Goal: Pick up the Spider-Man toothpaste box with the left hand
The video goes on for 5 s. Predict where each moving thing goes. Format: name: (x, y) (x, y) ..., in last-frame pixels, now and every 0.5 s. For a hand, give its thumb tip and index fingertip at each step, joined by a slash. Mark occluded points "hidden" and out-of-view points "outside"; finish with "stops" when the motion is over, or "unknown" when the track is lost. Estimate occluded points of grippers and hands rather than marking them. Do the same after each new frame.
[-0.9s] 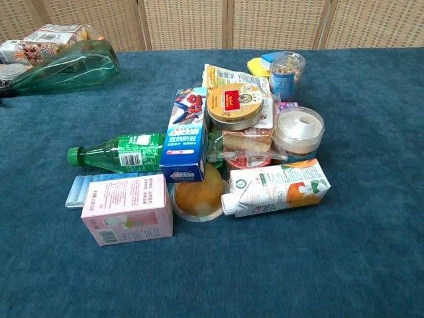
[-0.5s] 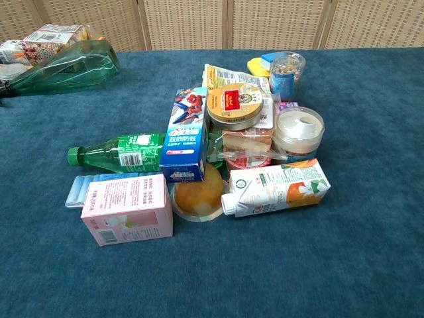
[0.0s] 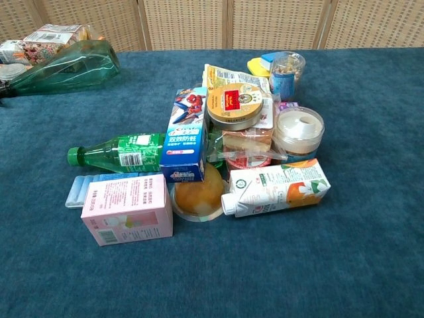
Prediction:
blue Spider-Man toothpaste box: (185, 134) (185, 134) (185, 134) (185, 134) (185, 134) (184, 135) (179, 140) (178, 142) (182, 138) (158, 58) (99, 0)
round tin with yellow lid: (235, 106) (235, 106) (235, 106) (235, 106) (235, 106) (235, 106) (235, 106) (236, 106) (237, 107) (247, 95) (247, 95)
five-fingered robot hand: outside (20, 105)/(74, 41) (64, 114)/(118, 53) (126, 121)/(179, 67) (162, 127)/(213, 80) (161, 129)/(212, 87) (137, 124)/(192, 80) (148, 133)/(200, 95) (157, 138)/(187, 113) (131, 64)/(152, 30) outside

